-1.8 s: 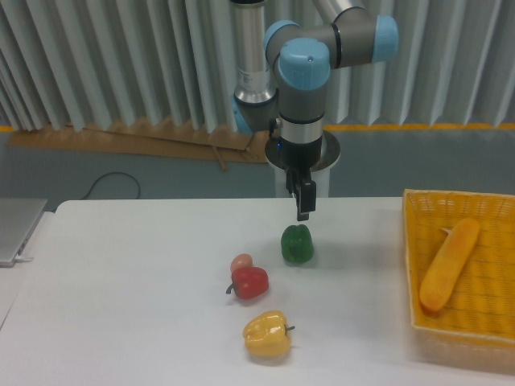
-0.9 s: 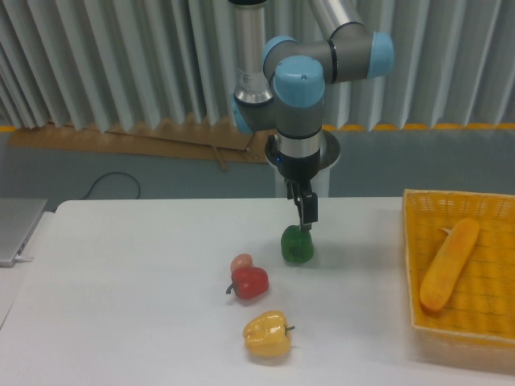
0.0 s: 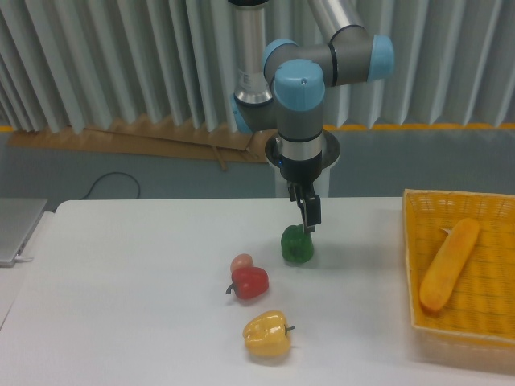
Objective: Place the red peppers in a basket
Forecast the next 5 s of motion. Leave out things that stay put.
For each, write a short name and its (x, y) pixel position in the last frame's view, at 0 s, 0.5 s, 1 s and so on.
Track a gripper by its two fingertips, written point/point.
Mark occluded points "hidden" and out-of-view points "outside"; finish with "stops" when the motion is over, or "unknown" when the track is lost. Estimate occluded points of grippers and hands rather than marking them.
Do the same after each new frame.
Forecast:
gripper: (308, 232)/(296, 202) (311, 235)/(297, 208) (306, 238)/(287, 212) (288, 241)/(279, 213) (261, 257)/(250, 227) (258, 267)/(247, 237) (266, 283)/(254, 252) (267, 297)/(254, 266) (256, 304)/(244, 273) (258, 303)/(248, 279) (263, 297)/(255, 279)

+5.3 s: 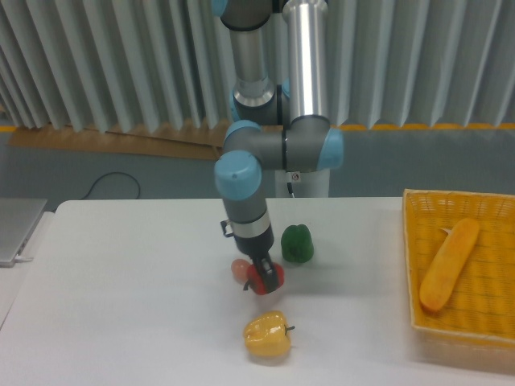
red bell pepper: (265, 278) (300, 249) (328, 218) (356, 197) (399, 197) (436, 209) (453, 227) (455, 247) (452, 247) stops
gripper: (269, 291)/(261, 274) (307, 263)/(300, 245) (332, 233)/(324, 214) (355, 205)/(347, 187) (398, 211)/(392, 193) (436, 222)/(434, 203) (456, 240)/(454, 222) (463, 257)/(459, 232) (454, 260)/(447, 227) (419, 256)/(411, 224) (366, 242)/(361, 209)

